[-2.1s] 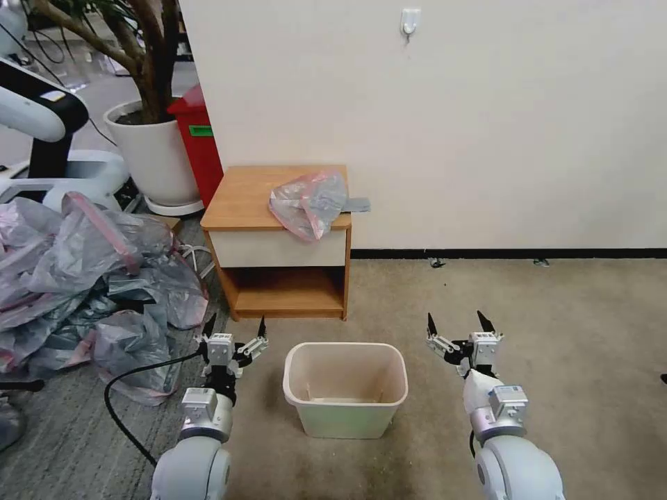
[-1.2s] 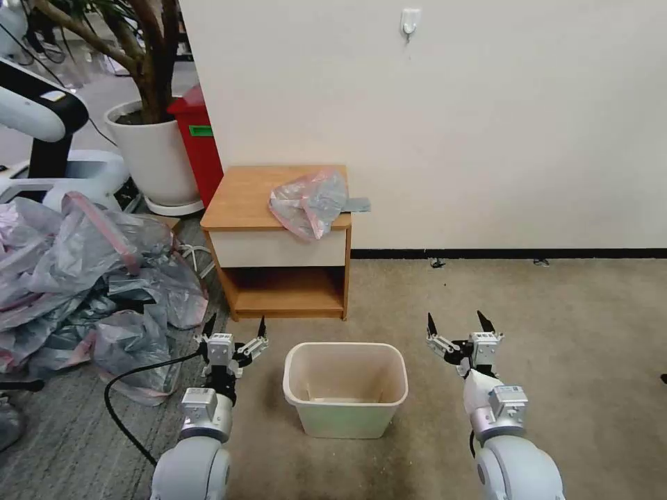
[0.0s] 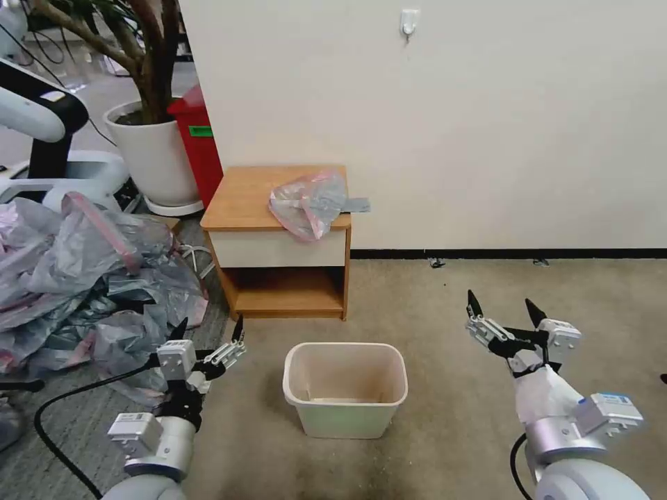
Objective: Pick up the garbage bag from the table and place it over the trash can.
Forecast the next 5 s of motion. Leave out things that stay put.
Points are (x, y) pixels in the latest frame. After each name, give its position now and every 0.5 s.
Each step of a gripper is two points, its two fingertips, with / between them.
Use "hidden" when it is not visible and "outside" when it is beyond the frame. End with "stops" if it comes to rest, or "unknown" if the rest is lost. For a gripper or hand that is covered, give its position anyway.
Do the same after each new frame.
grey garbage bag with pink drawstring: (311, 204) (311, 204) (311, 204) (311, 204) (311, 204) (311, 204) (311, 204) (311, 204) (311, 204) (307, 215) (302, 232)
robot's left gripper: (188, 321)/(242, 318) (185, 325)/(238, 322) (176, 334)/(229, 329) (161, 338)/(215, 331) (154, 344)/(209, 335) (147, 346)/(203, 336) (140, 348)/(197, 338) stops
robot's right gripper: (527, 301)/(471, 292) (471, 302)/(431, 287) (404, 273)/(394, 239) (376, 242)/(371, 206) (368, 227)/(362, 194) (367, 218)/(359, 185) (365, 220)/(356, 188) (363, 217)/(355, 194) (360, 206)/(358, 200) (357, 201)/(357, 201) (347, 223)/(347, 223)

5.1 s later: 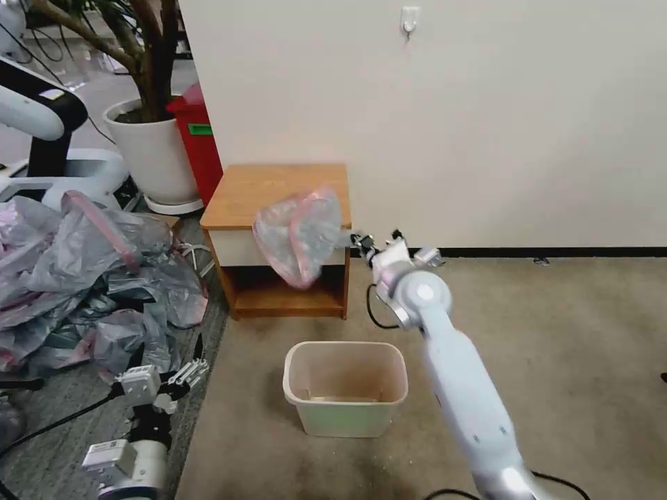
grey garbage bag with pink drawstring: (301, 235) (285, 342) (273, 402) (266, 395) (275, 390) (279, 390) stops
robot's left gripper: (144, 347)/(200, 337) (150, 342)/(205, 333) (148, 342)/(205, 334) (149, 334)/(206, 328) (151, 332)/(208, 327) (177, 323)/(231, 325) (242, 343)/(285, 358) (250, 375)/(289, 385) (242, 379)/(283, 381) (240, 379)/(282, 381) (246, 381)/(286, 381)
robot's right gripper: (353, 235)/(353, 235) (326, 329)/(326, 329) (318, 356)/(318, 356) (326, 364)/(326, 364) (354, 367)/(335, 361) (389, 351)/(351, 339) (413, 331)/(374, 318) (421, 332)/(383, 318) (419, 334)/(382, 319) stops

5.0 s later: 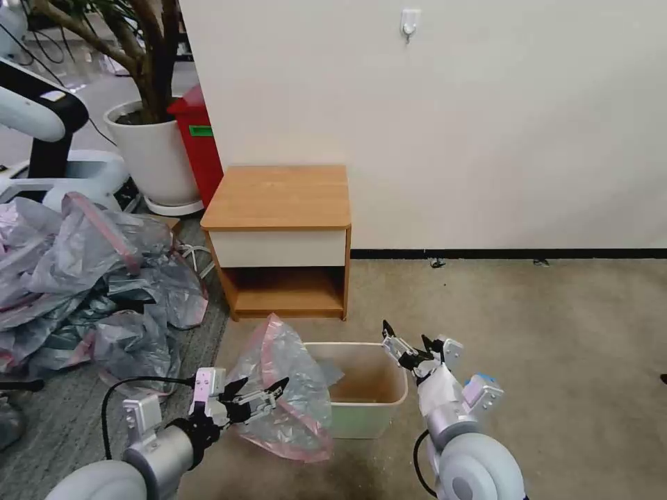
robot's left gripper: (246, 381)/(286, 381) (256, 382)/(295, 379) (264, 370)/(303, 368) (250, 371)/(292, 374) (250, 372)/(282, 373) (253, 379)/(273, 379) (250, 381)/(267, 382) (246, 382)/(265, 383) (244, 381)/(264, 385) (247, 385)/(268, 391) (247, 386)/(269, 394)
robot's right gripper: (423, 337)/(386, 322) (424, 337)/(386, 322) (425, 337)/(388, 322) (433, 338)/(396, 322) (433, 338)/(396, 322) (433, 339)/(396, 322) (433, 340)/(397, 324) (436, 340)/(400, 323) (437, 341)/(401, 325) stops

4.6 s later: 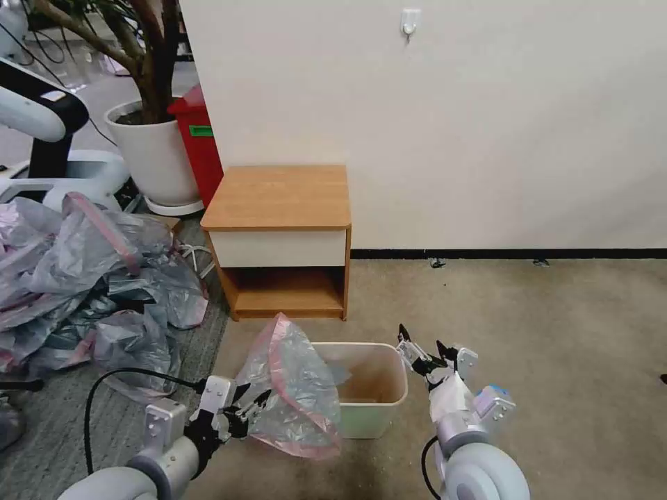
grey garbage bag with pink drawstring: (292, 387) (292, 387) (294, 387) (295, 386) (293, 386) (294, 385) (298, 383) (301, 380) (302, 382) (301, 380) (301, 373)
robot's left gripper: (248, 386)/(269, 391) (248, 385)/(270, 393) (255, 384)/(278, 395) (256, 382)/(279, 395) (255, 384)/(279, 402) (257, 381)/(281, 397) (259, 382)/(284, 393) (268, 385)/(293, 393) (271, 382)/(297, 390) (266, 380)/(291, 389) (270, 365)/(294, 374)
robot's right gripper: (438, 343)/(402, 326) (440, 345)/(404, 329) (445, 350)/(409, 334) (447, 354)/(412, 337) (446, 352)/(412, 335) (449, 354)/(414, 337) (449, 356)/(415, 339) (451, 359)/(417, 342) stops

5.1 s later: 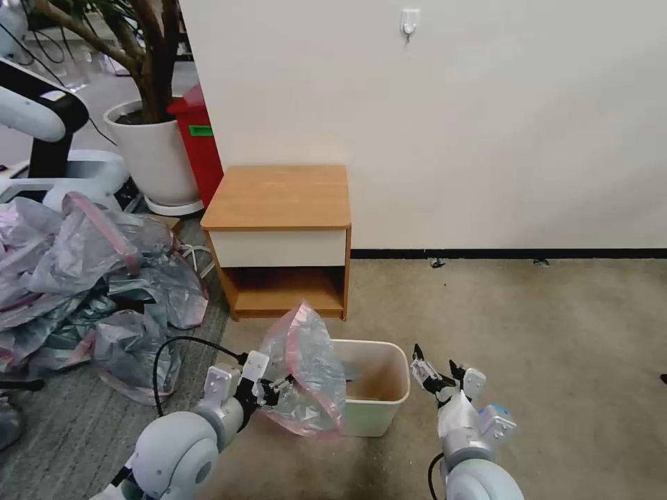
grey garbage bag with pink drawstring: (302, 372) (303, 371) (310, 368) (311, 367) (312, 366) (314, 365) (316, 352) (320, 344) (324, 341) stops
cream plastic trash can: (348, 385) (349, 385) (349, 385) (349, 388) (349, 391) (349, 394) (349, 377) (347, 363) (346, 357) stops
robot's left gripper: (271, 365)/(296, 374) (276, 366)/(298, 372) (286, 368)/(303, 371) (288, 372)/(304, 374) (290, 374)/(300, 374) (293, 370)/(297, 371) (298, 350)/(302, 351) (301, 332)/(305, 334) (306, 325)/(310, 327) stops
robot's right gripper: (451, 363)/(418, 346) (452, 364)/(419, 348) (455, 364)/(423, 348) (456, 365)/(424, 349) (455, 365)/(425, 350) (463, 353)/(431, 338) (420, 317)/(388, 306) (352, 335)/(322, 322) (344, 334)/(314, 319) (348, 328)/(319, 313) (347, 331)/(326, 319)

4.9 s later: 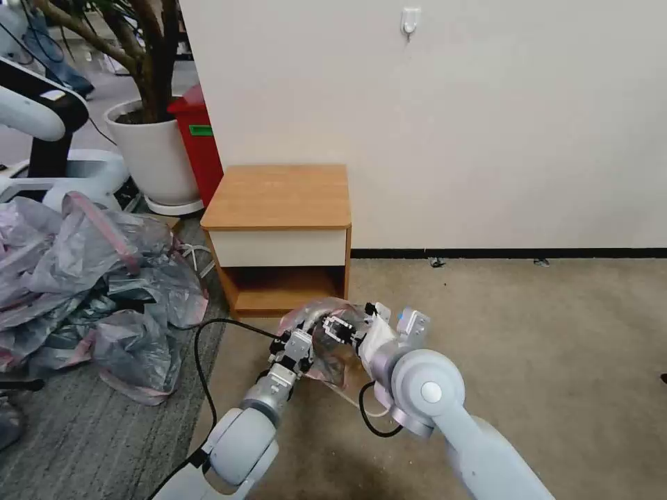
grey garbage bag with pink drawstring: (324, 340) (325, 340) (326, 340) (333, 336) (338, 330) (338, 329) (338, 327) (339, 322) (338, 317) stops
cream plastic trash can: (346, 356) (346, 356) (346, 356) (346, 355) (339, 348) (338, 345) (337, 342) (336, 337) (336, 334) (339, 333) (340, 330)
robot's left gripper: (307, 322)/(311, 325) (307, 322)/(310, 325) (306, 322)/(310, 324) (302, 324)/(306, 326) (289, 315)/(293, 317) (293, 314)/(297, 315) (285, 301)/(290, 301) (285, 302)/(289, 302) (282, 303)/(286, 303) (282, 303)/(286, 303) (288, 297)/(292, 297)
robot's right gripper: (348, 331)/(322, 317) (344, 329)/(335, 324) (352, 325)/(352, 325) (383, 317)/(383, 317) (414, 318)/(414, 318) (417, 329)/(417, 329) (420, 335)/(420, 335) (428, 340)/(414, 337) (451, 321)/(413, 317) (459, 311)/(417, 312) (459, 324)/(417, 324)

